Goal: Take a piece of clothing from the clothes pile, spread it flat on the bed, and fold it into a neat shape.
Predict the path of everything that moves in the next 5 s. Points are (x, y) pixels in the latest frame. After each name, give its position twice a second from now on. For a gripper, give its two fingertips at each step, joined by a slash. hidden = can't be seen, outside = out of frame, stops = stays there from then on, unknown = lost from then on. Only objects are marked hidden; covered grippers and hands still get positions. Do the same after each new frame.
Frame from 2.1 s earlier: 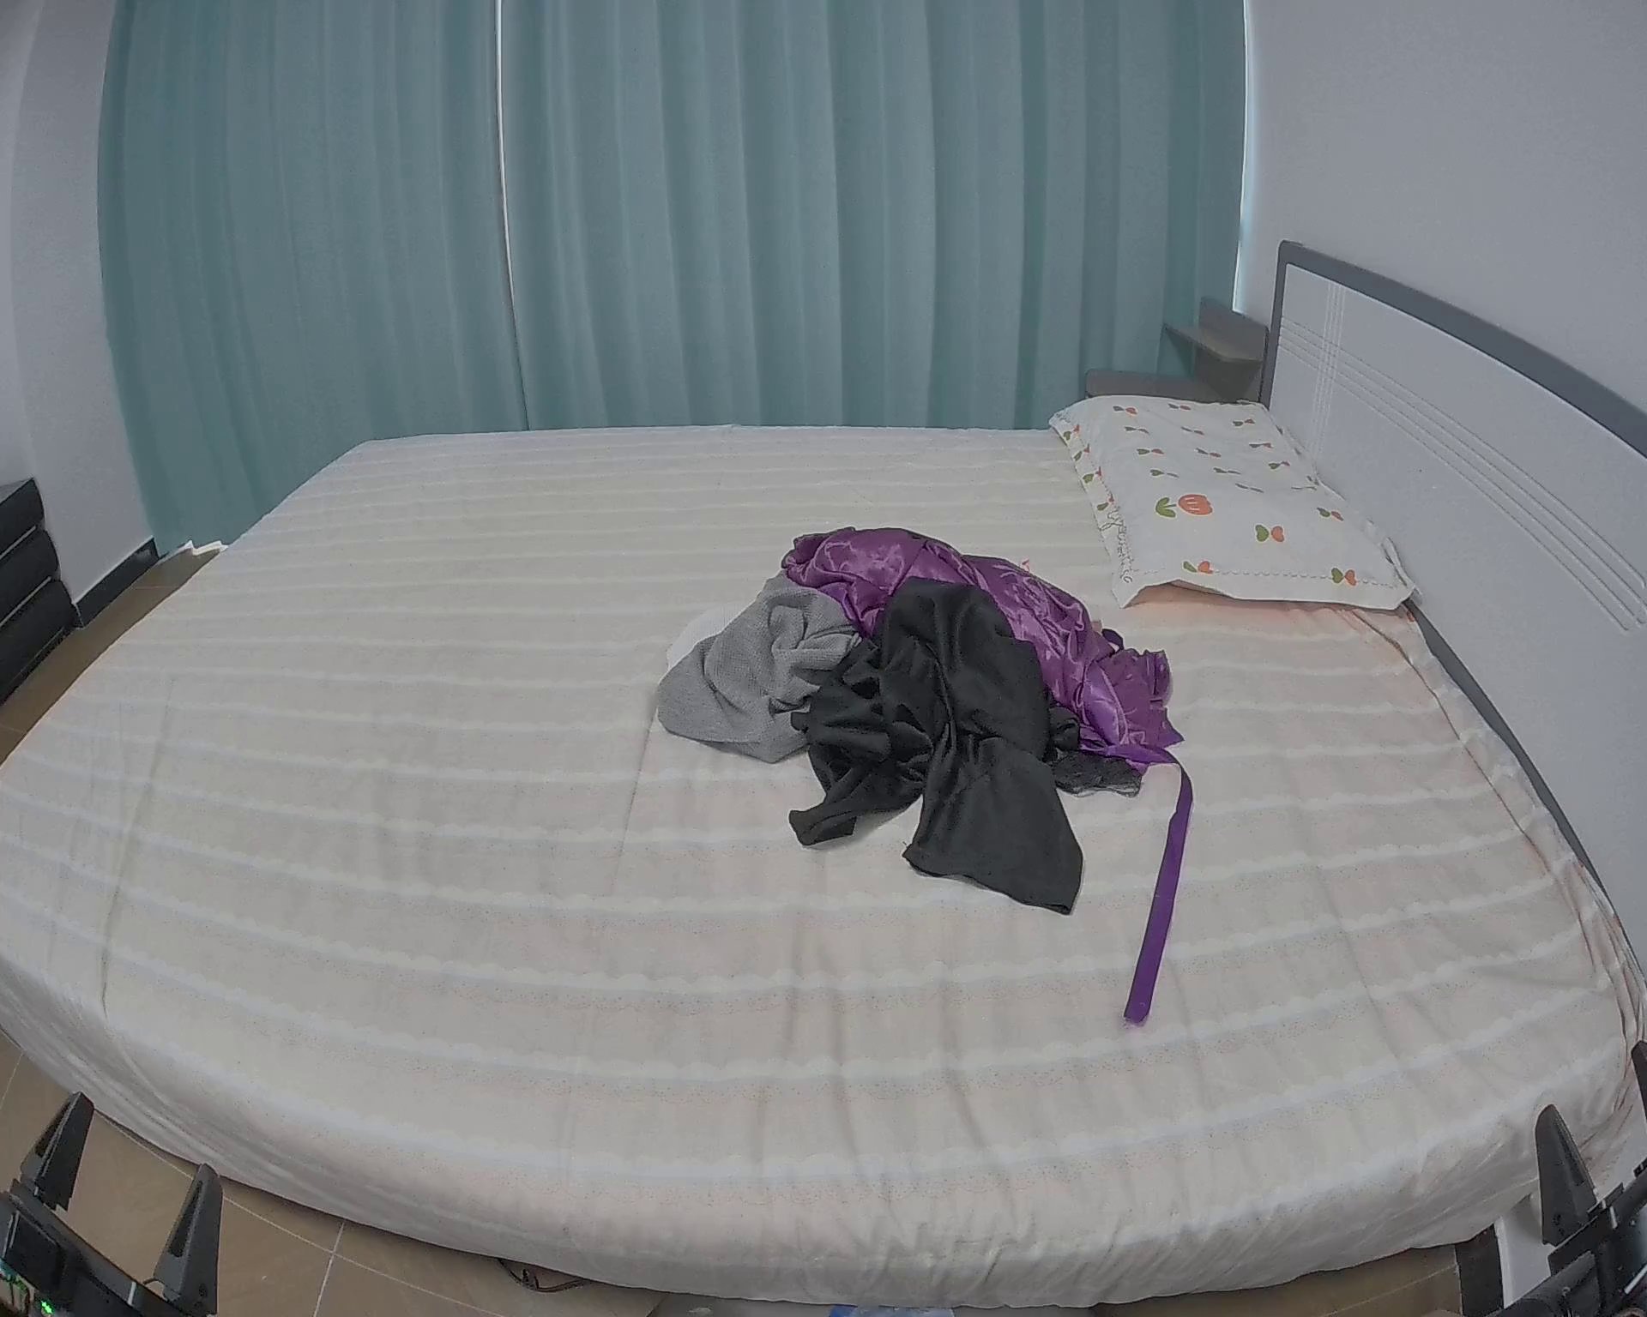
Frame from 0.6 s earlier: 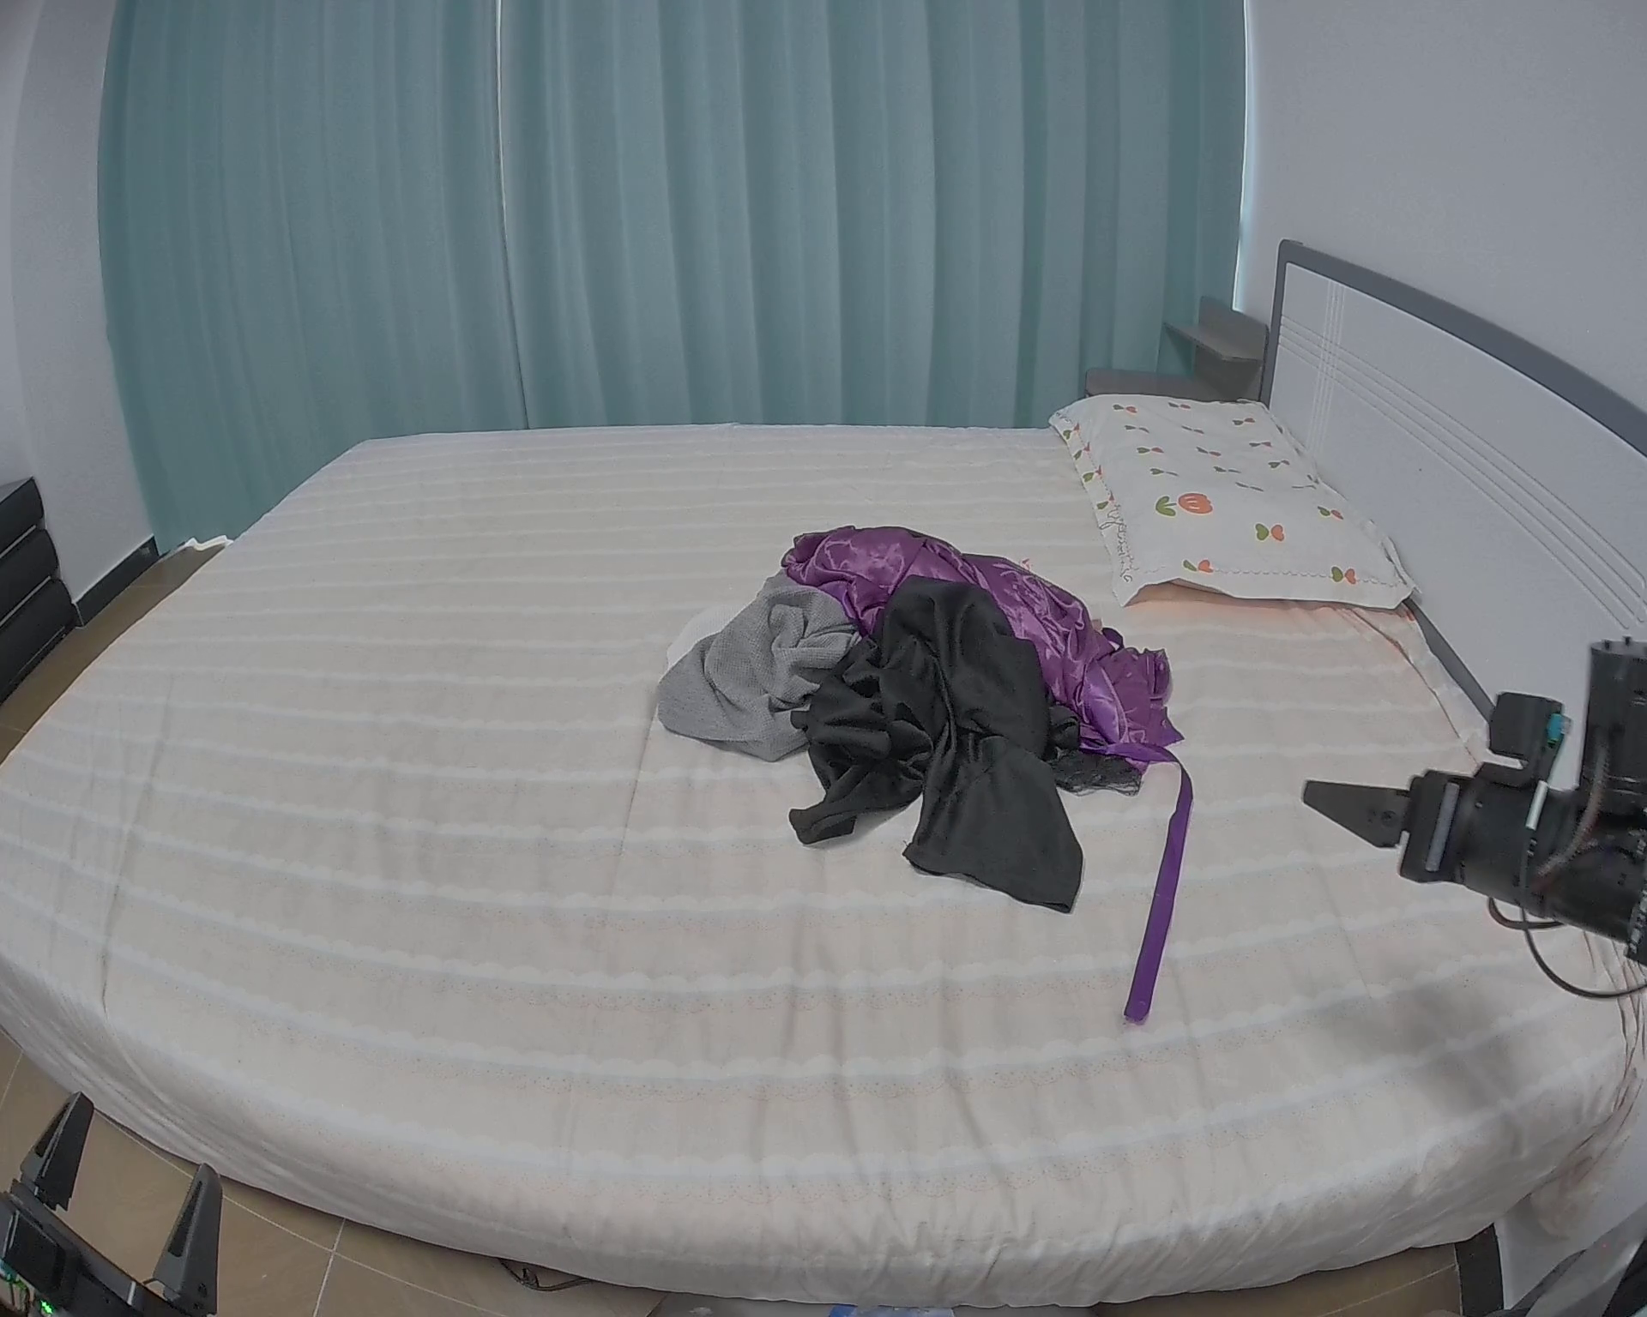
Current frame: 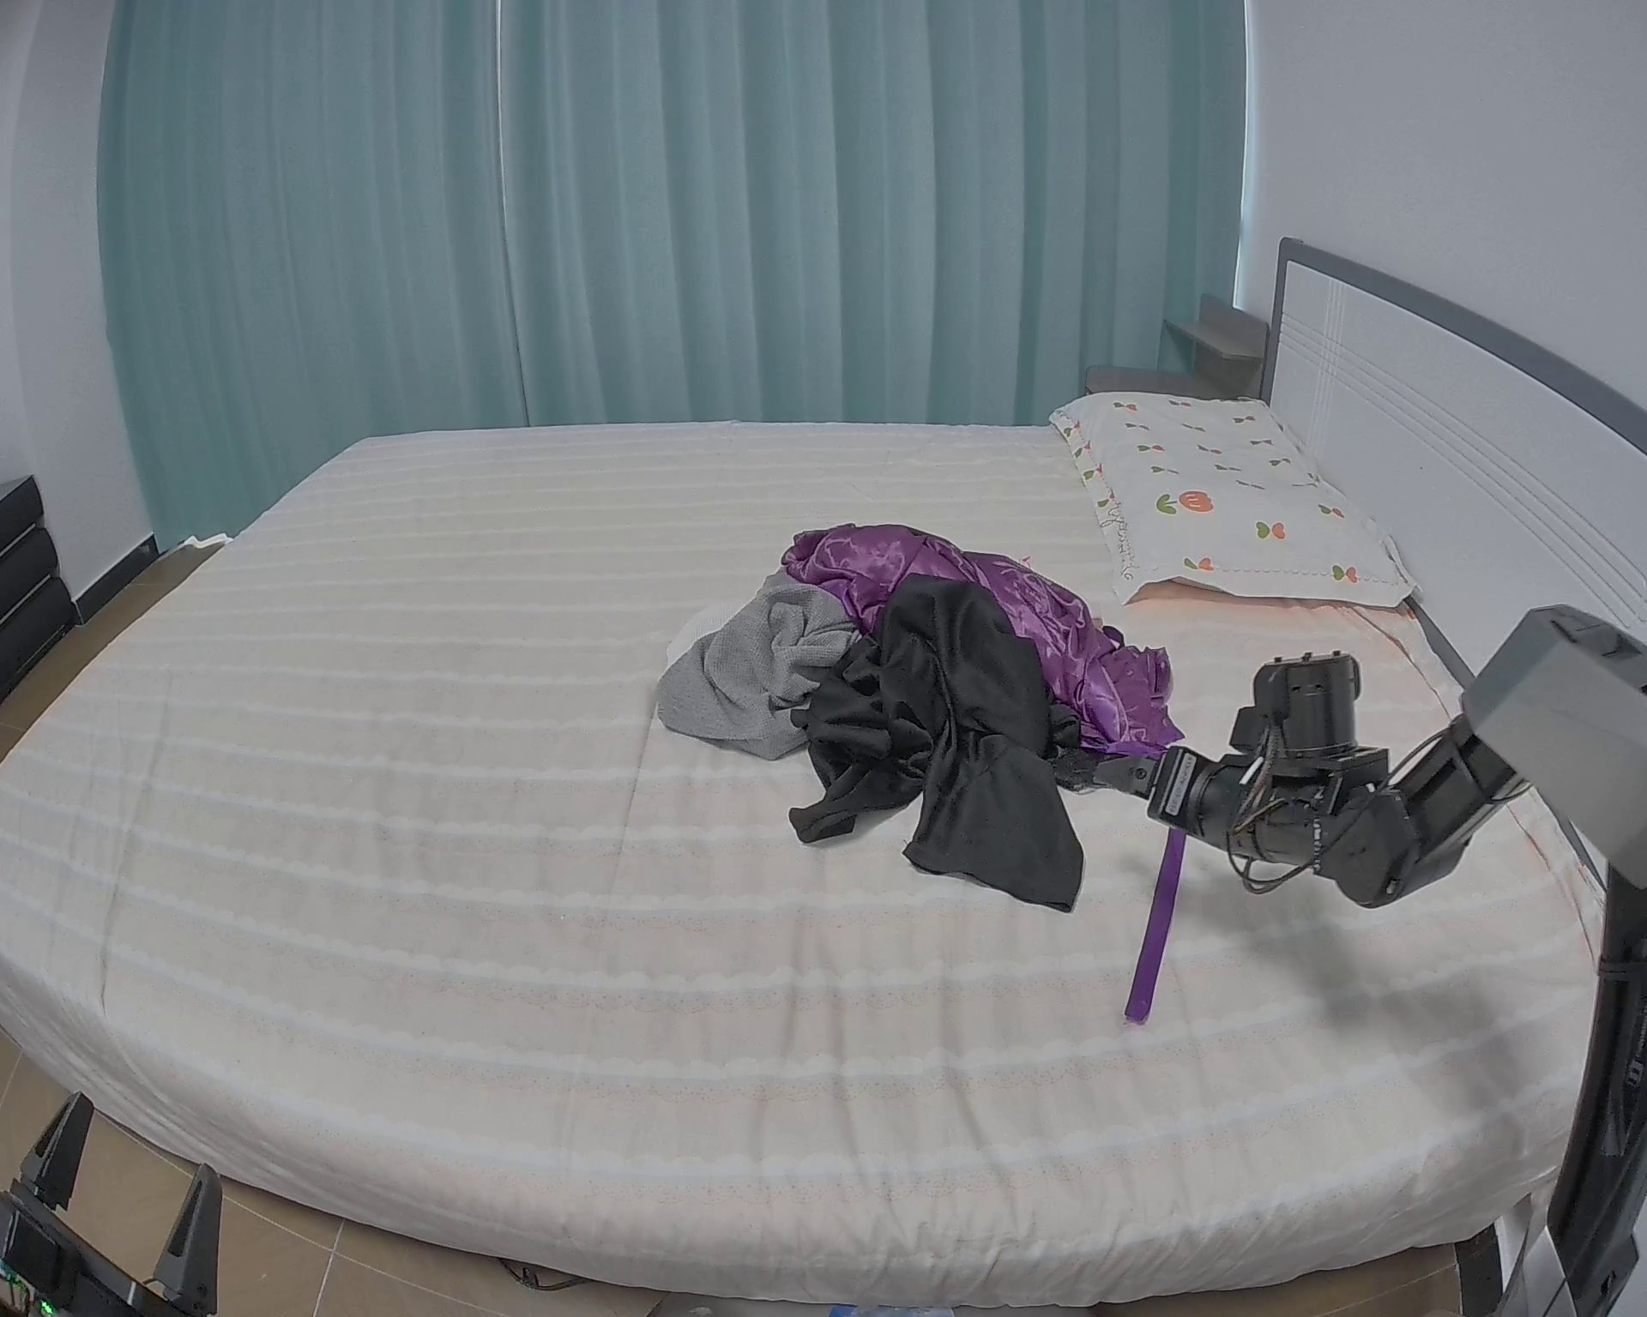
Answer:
black shirt: (942, 741) (942, 741) (942, 741) (947, 740) (956, 737) (968, 744) (994, 751) (1005, 749) (1006, 759) stops
robot's left gripper: (86, 1098)/(205, 1168) (86, 1098)/(205, 1168) (86, 1098)/(205, 1168) (86, 1098)/(205, 1168) (87, 1098)/(205, 1168) (86, 1098)/(205, 1168) (83, 1094)/(206, 1168) (15, 984)/(115, 1064) (196, 926)/(307, 978) (401, 926)/(518, 951) (615, 929)/(742, 951)
robot's right gripper: (1104, 776)/(1189, 815) (1030, 816)/(1109, 861) (985, 815)/(1068, 855) (1023, 835)/(1032, 839) (1045, 811)/(1050, 815) (1082, 767)/(1087, 772) (1097, 657)/(1101, 662) (1096, 638)/(1100, 644) stops

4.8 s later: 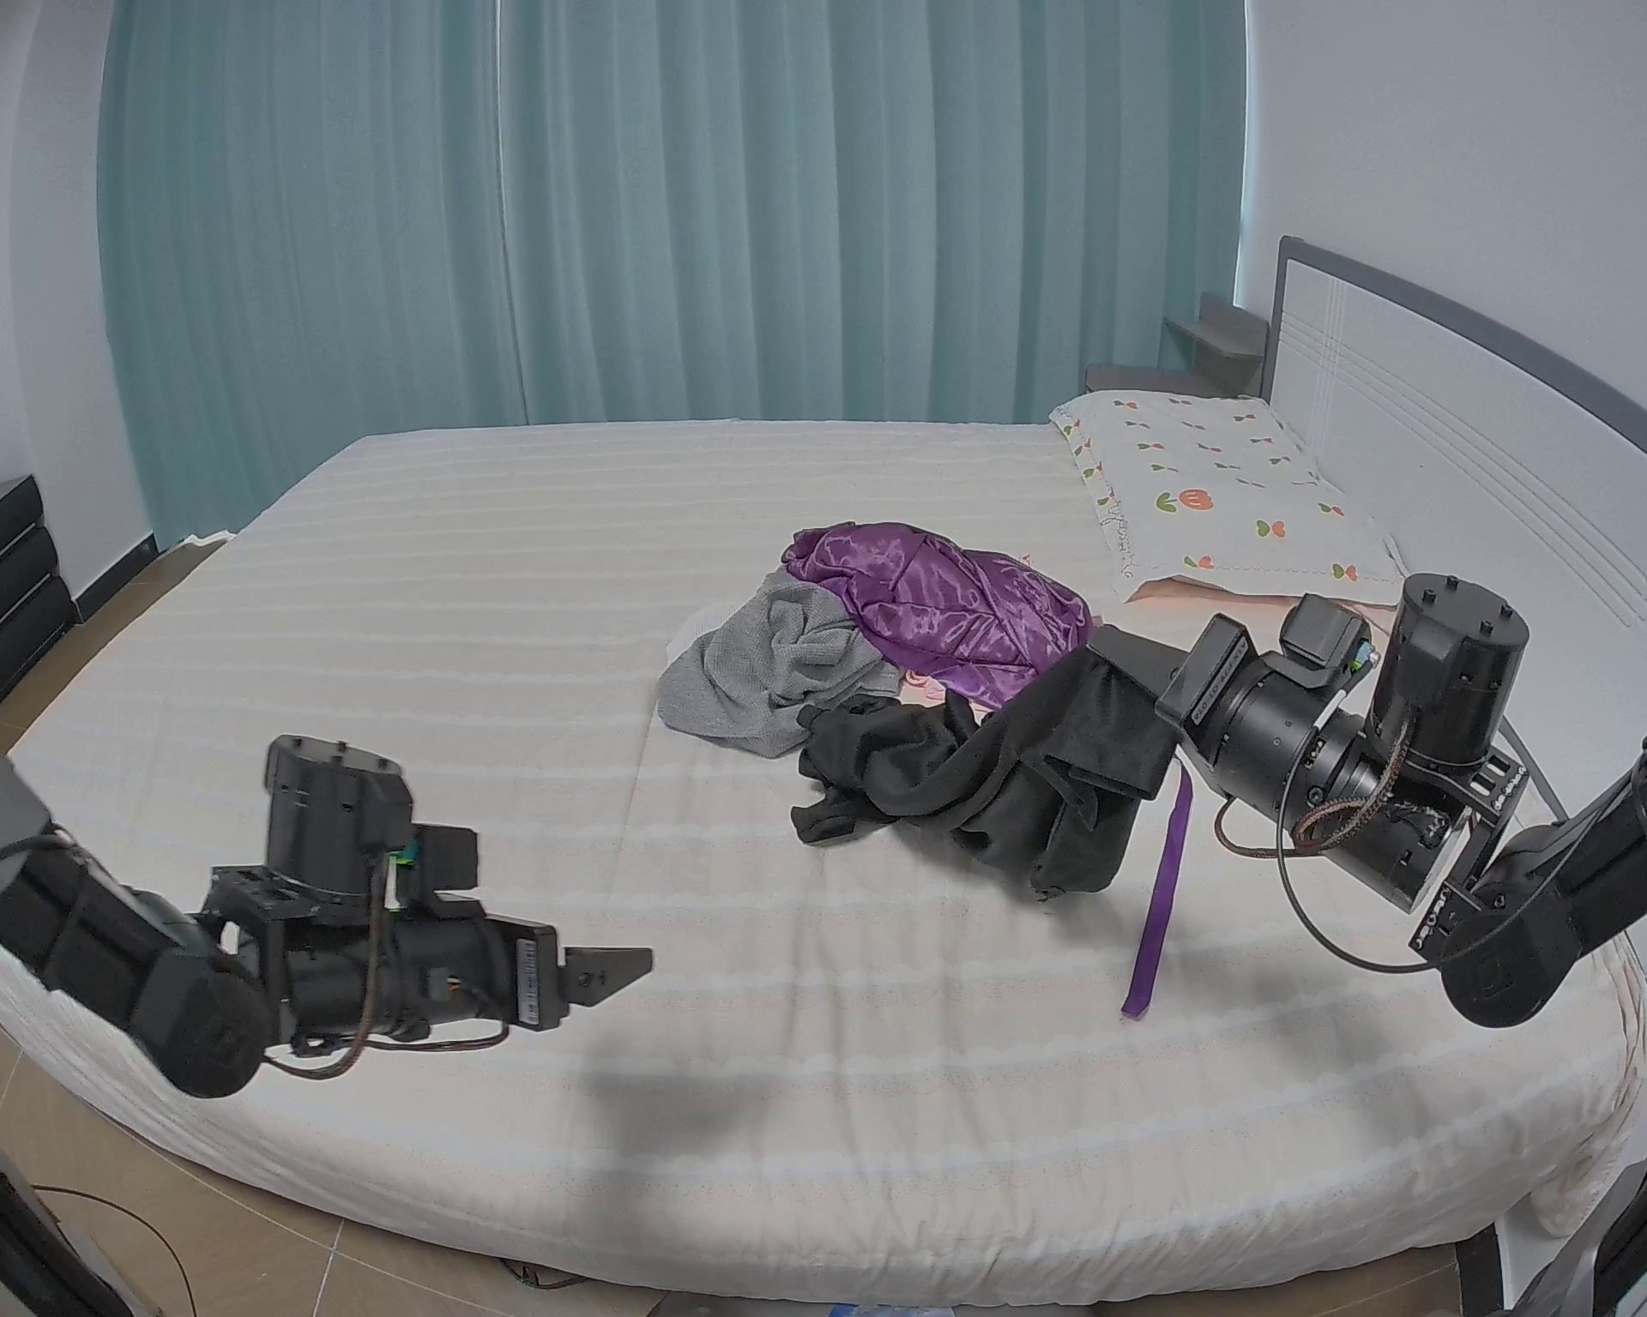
black shirt: (1006, 766) (988, 759) (1011, 741) (1027, 736) (1022, 757) (996, 778) (916, 669) (893, 859) (893, 898) (897, 876) (900, 850)
robot's left gripper: (517, 930)/(641, 954) (715, 903)/(845, 923) (765, 875)/(891, 886) (783, 864)/(900, 871) (793, 844)/(799, 844) (668, 739)/(675, 738) (545, 574)/(552, 569) (549, 803)/(554, 797) (560, 889)/(566, 885) (563, 909)/(570, 905) (562, 907)/(569, 903)
robot's right gripper: (1099, 642)/(1104, 648) (1064, 632)/(1068, 637) (1080, 579)/(1084, 586) (1109, 533)/(1112, 541) (1134, 539)/(1137, 546) (1154, 559)/(1158, 565) (1189, 401)/(1193, 407) (1155, 692)/(1160, 696) (1148, 794)/(1153, 799) (1155, 801)/(1160, 806) (1167, 783)/(1172, 788)

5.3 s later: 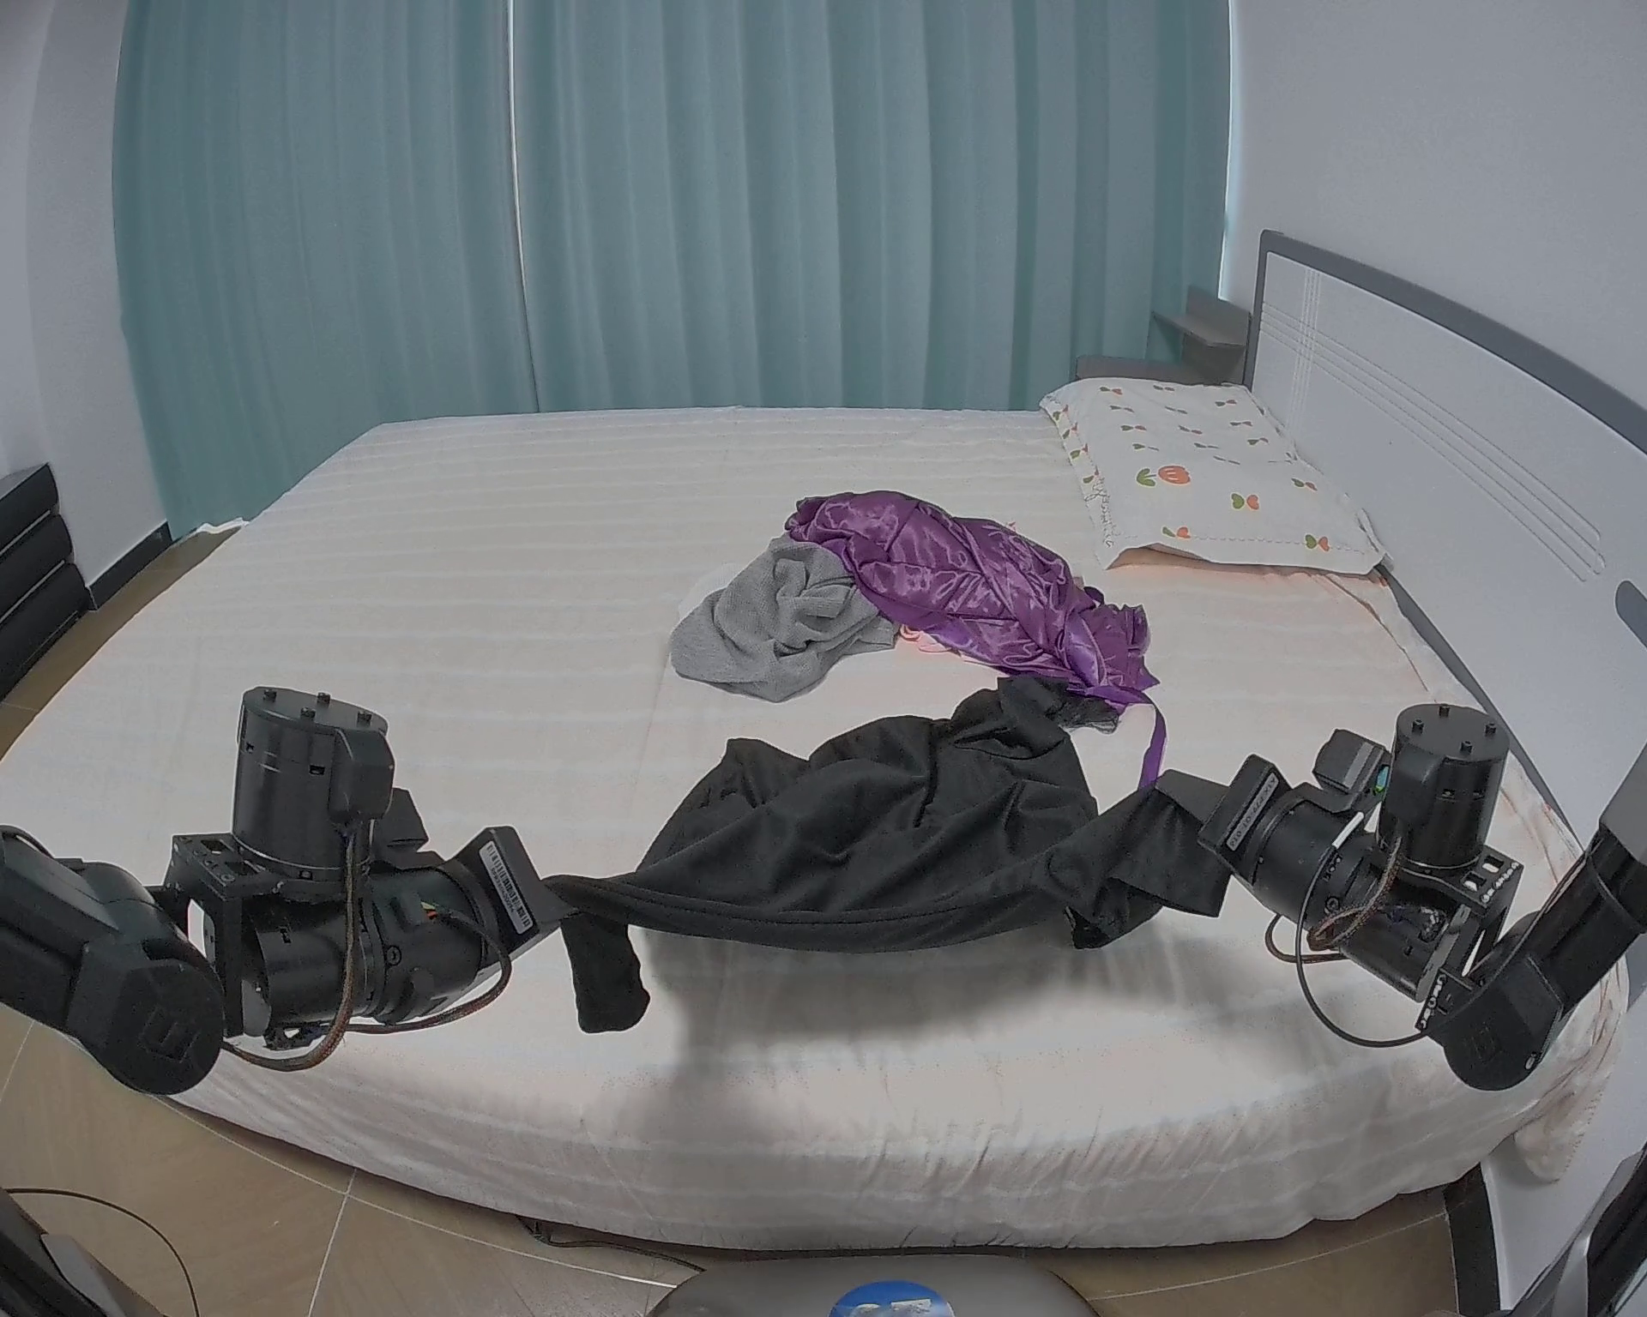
black shirt: (901, 833) (898, 826) (908, 837) (918, 855) (930, 873) (942, 887) (949, 894) (954, 906) (953, 910) (941, 877) (936, 779)
robot's left gripper: (565, 903)/(571, 898) (562, 885)/(568, 880) (551, 874)/(557, 869) (546, 864)/(552, 858) (549, 864)/(555, 859) (549, 863)/(555, 858) (548, 861)/(553, 855) (542, 856)/(548, 851) (540, 900)/(546, 895) (509, 879)/(515, 873) (464, 708)/(470, 701)
robot's right gripper: (1168, 782)/(1172, 787) (1169, 779)/(1174, 784) (1172, 765)/(1176, 770) (1172, 758)/(1176, 763) (1162, 761)/(1165, 766) (1161, 753)/(1165, 759) (1166, 742)/(1169, 747) (1185, 738)/(1189, 743) (1227, 779)/(1231, 784) (1317, 731)/(1320, 736) (1400, 481)/(1401, 489)

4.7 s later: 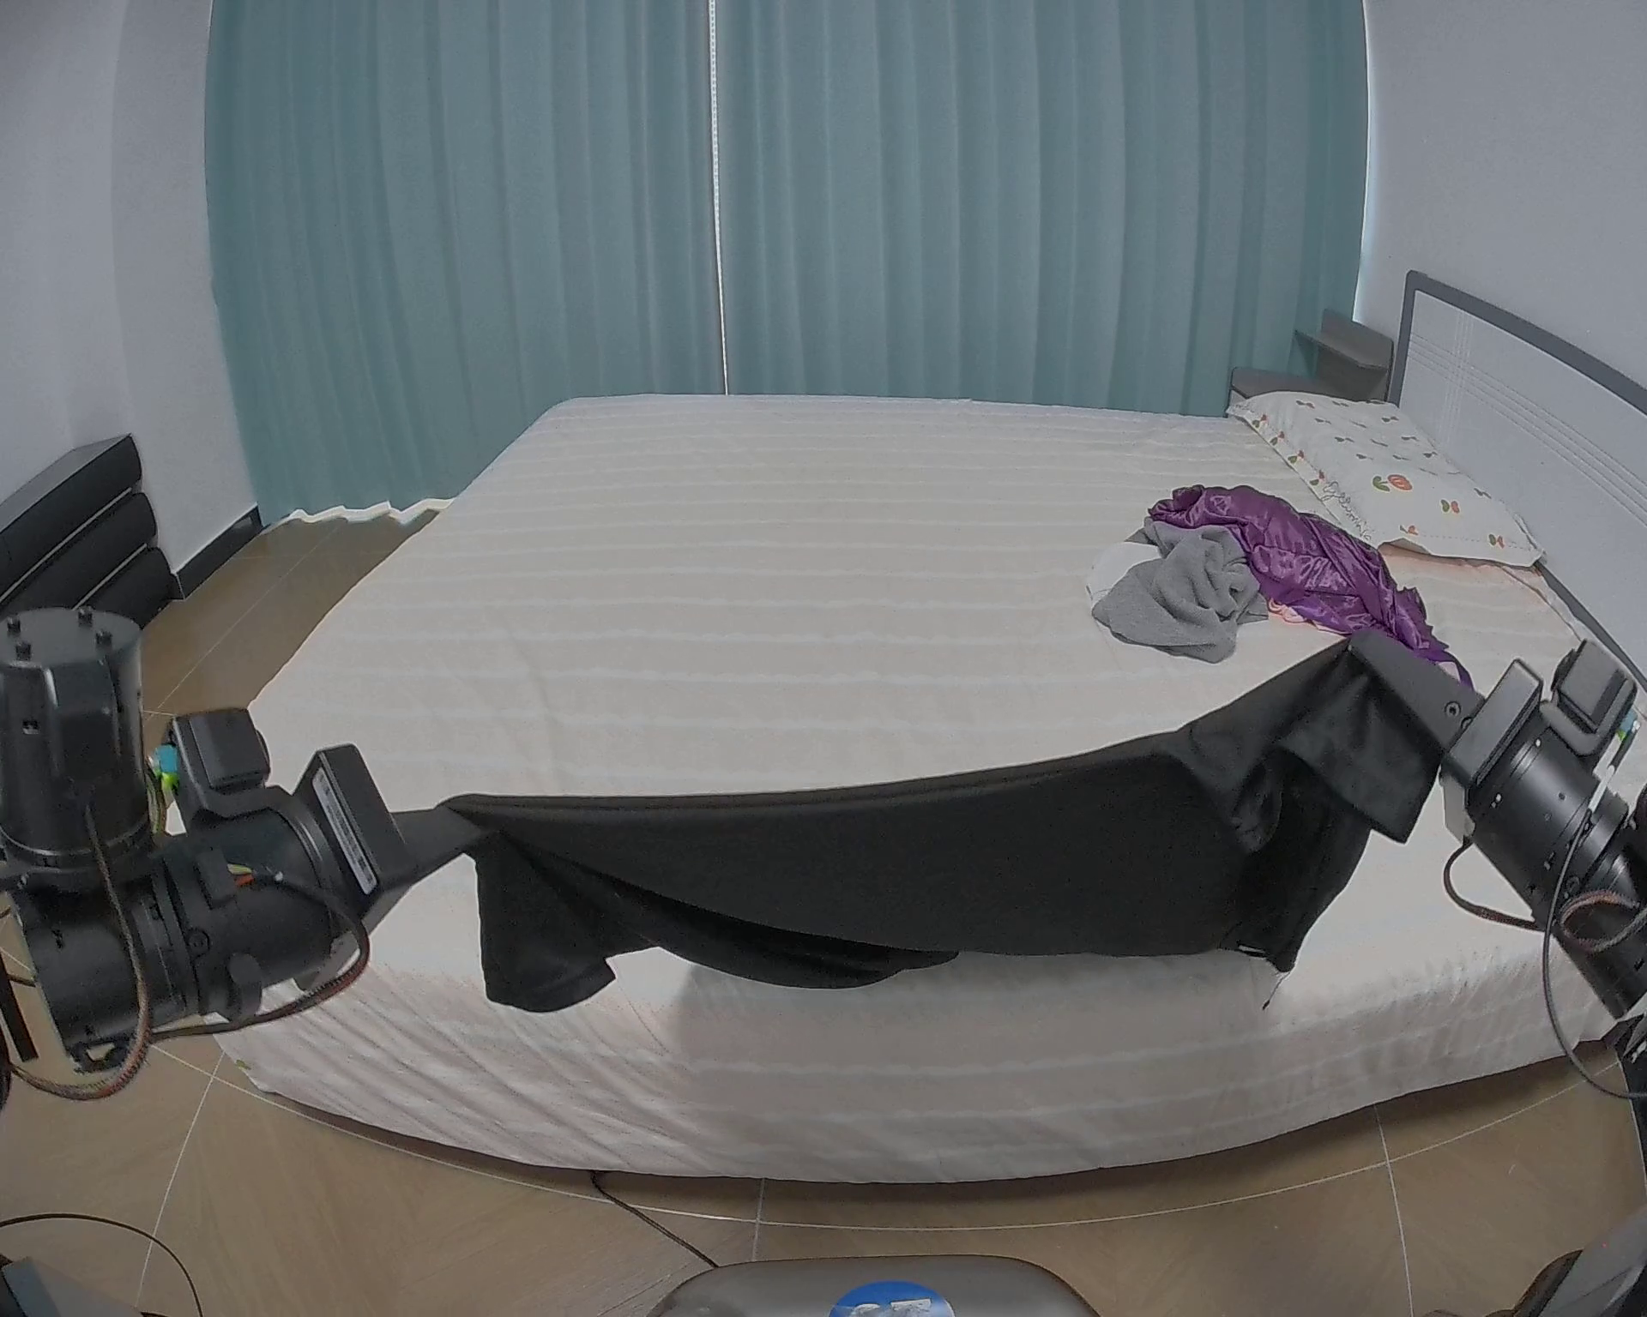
black shirt: (934, 857) (937, 728) (939, 756) (946, 815) (951, 870) (947, 907) (947, 916) (947, 918) (947, 918) (937, 918) (879, 924)
robot's left gripper: (477, 826)/(483, 820) (504, 639)/(510, 631) (597, 557)/(603, 551) (666, 572)/(671, 567) (696, 660)/(701, 656) (639, 756)/(719, 689) (630, 814)/(716, 750) (606, 785)/(685, 700) (584, 903)/(665, 804) (579, 925)/(651, 812) (566, 964)/(644, 861)
robot's right gripper: (1364, 644)/(1365, 650) (1377, 418)/(1380, 426) (1290, 435)/(1294, 442) (1238, 513)/(1242, 518) (1199, 590)/(1205, 596) (1165, 643)/(1234, 703) (1173, 690)/(1240, 754) (1186, 755)/(1247, 825) (1204, 796)/(1253, 879) (1217, 824)/(1260, 912) (1214, 843)/(1259, 930)

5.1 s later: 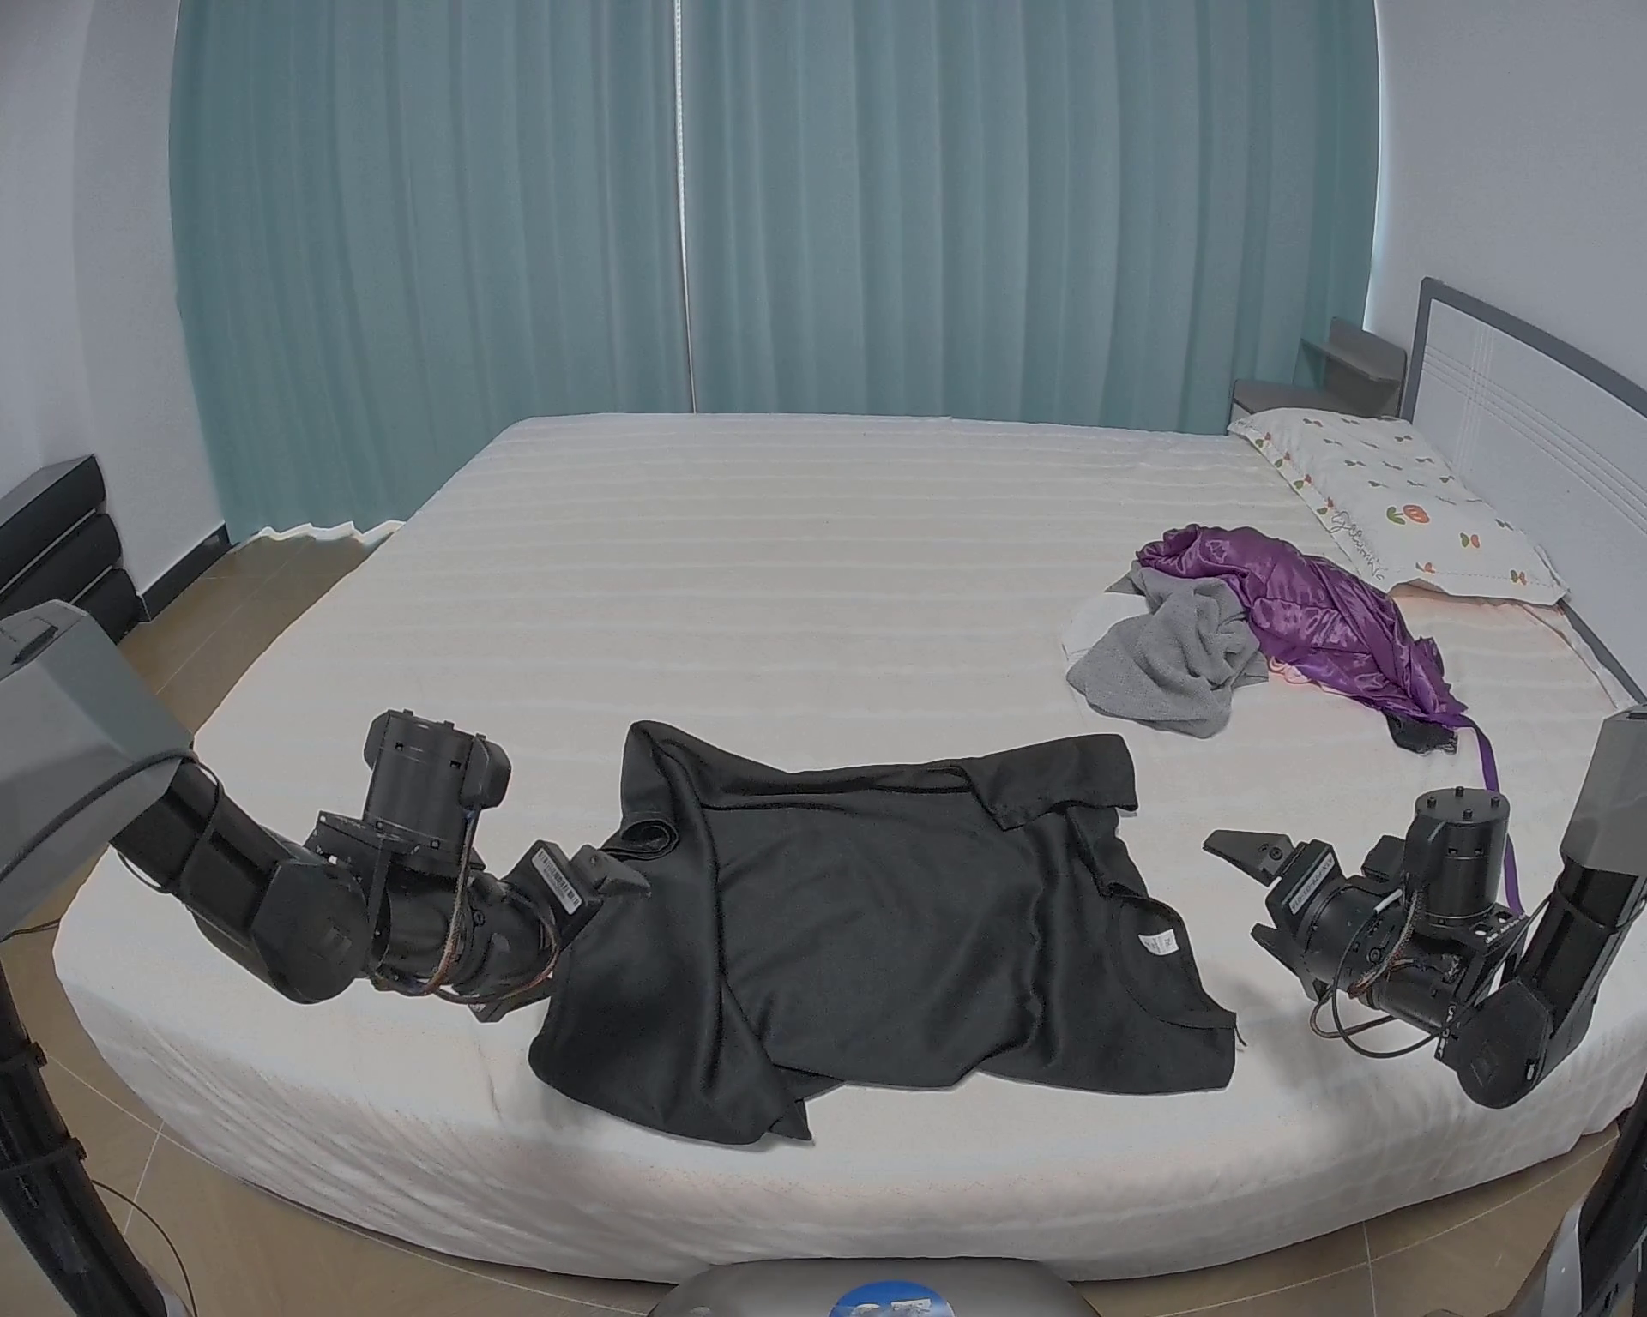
black shirt: (865, 926) (865, 930) (865, 933) (866, 932) (870, 929) (867, 926) (867, 926) (867, 926) (860, 931) (840, 938) (833, 941)
robot's left gripper: (552, 977)/(636, 883) (493, 1034)/(594, 969) (522, 1050)/(612, 994) (567, 989)/(572, 985) (558, 921)/(562, 917) (556, 901)/(560, 896) (556, 909)/(560, 905) (552, 918)/(555, 913) (503, 942)/(508, 938) (442, 961)/(448, 958) (433, 955)/(472, 932)
robot's right gripper: (1213, 844)/(1258, 931) (1213, 849)/(1258, 935) (1206, 856)/(1252, 941) (1201, 861)/(1248, 945) (1201, 858)/(1248, 943) (1201, 858)/(1247, 941) (1192, 885)/(1241, 966) stops

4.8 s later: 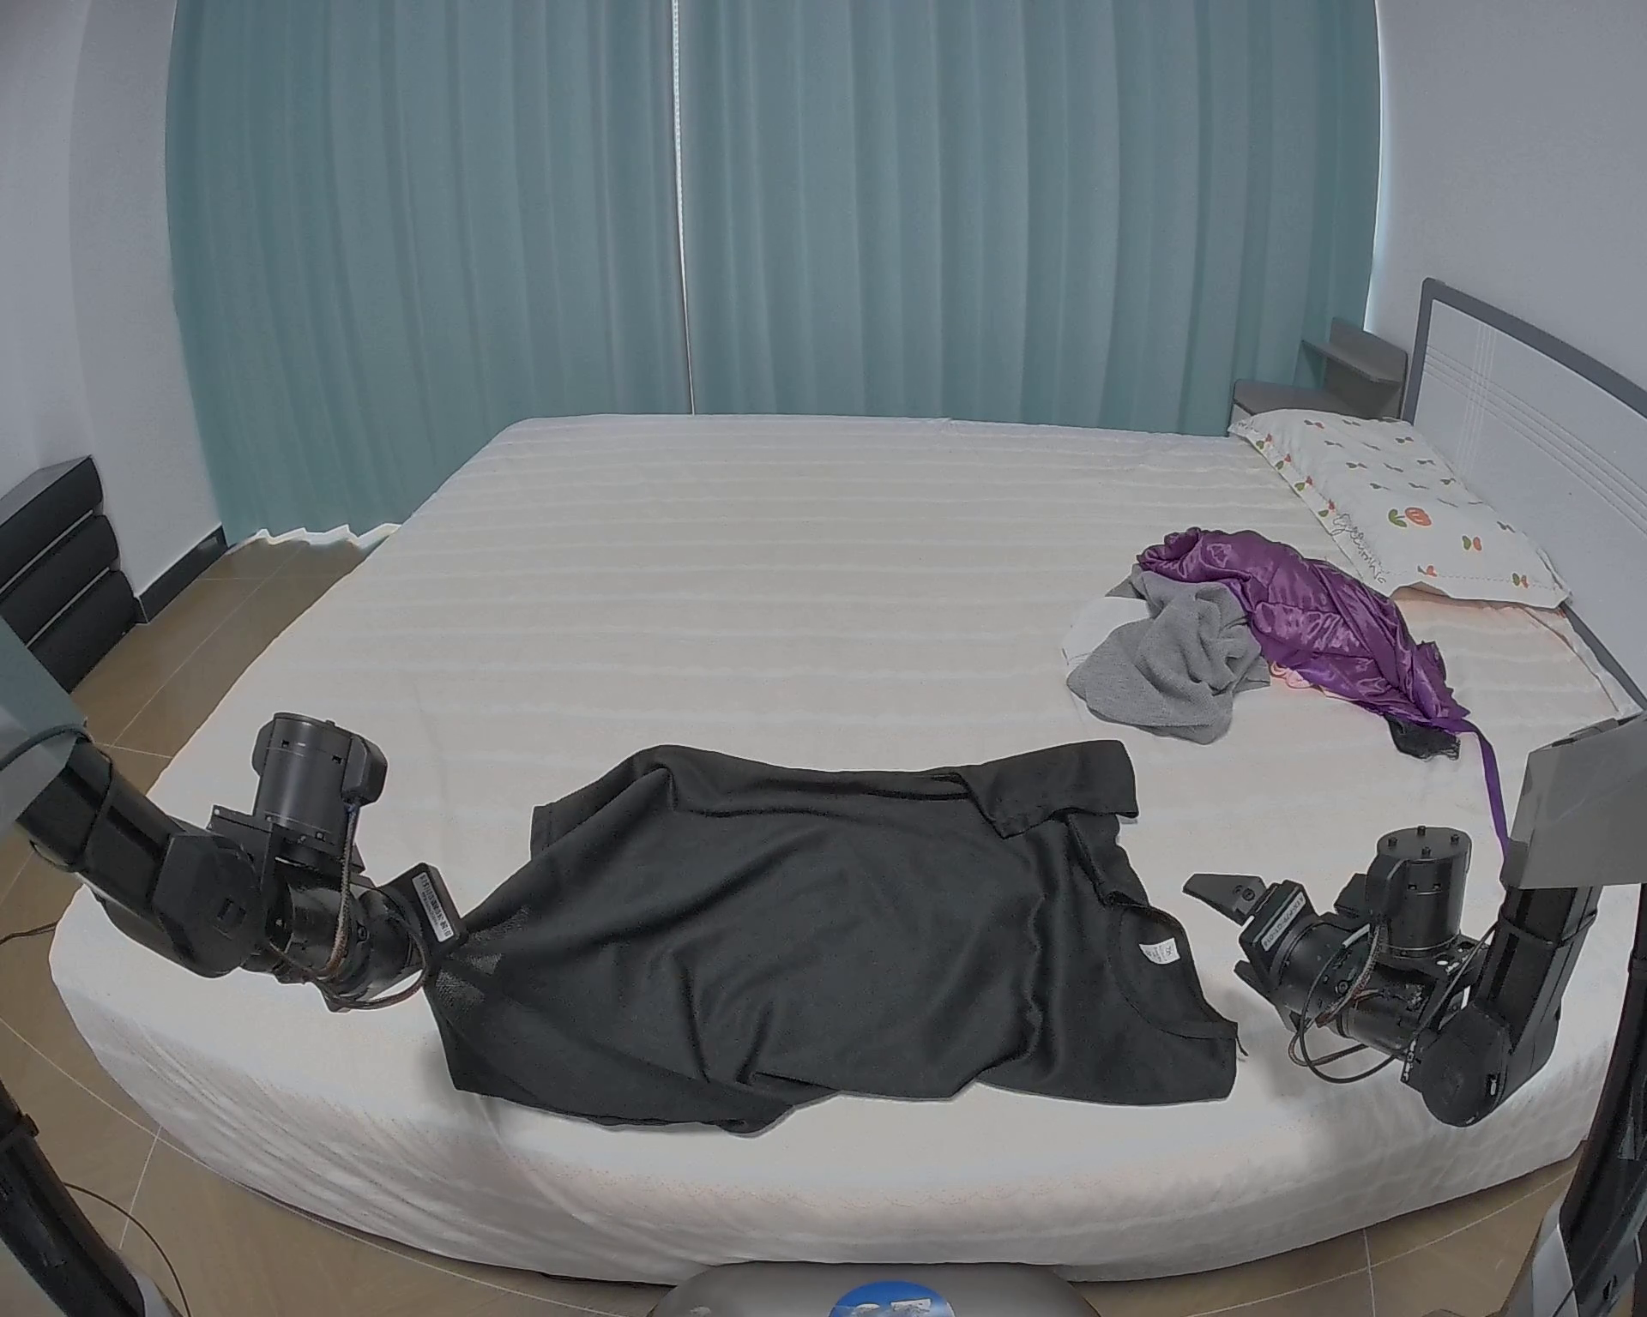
robot's left gripper: (438, 949)/(444, 946) (411, 974)/(506, 913) (426, 1001)/(521, 947) (433, 1014)/(529, 963) (431, 1023)/(528, 974) (437, 1043)/(537, 1002) (446, 1049)/(544, 1009) (433, 1091)/(529, 1051) (440, 1132)/(540, 1098) (488, 1118)/(495, 1115) (439, 1115)/(445, 1114)

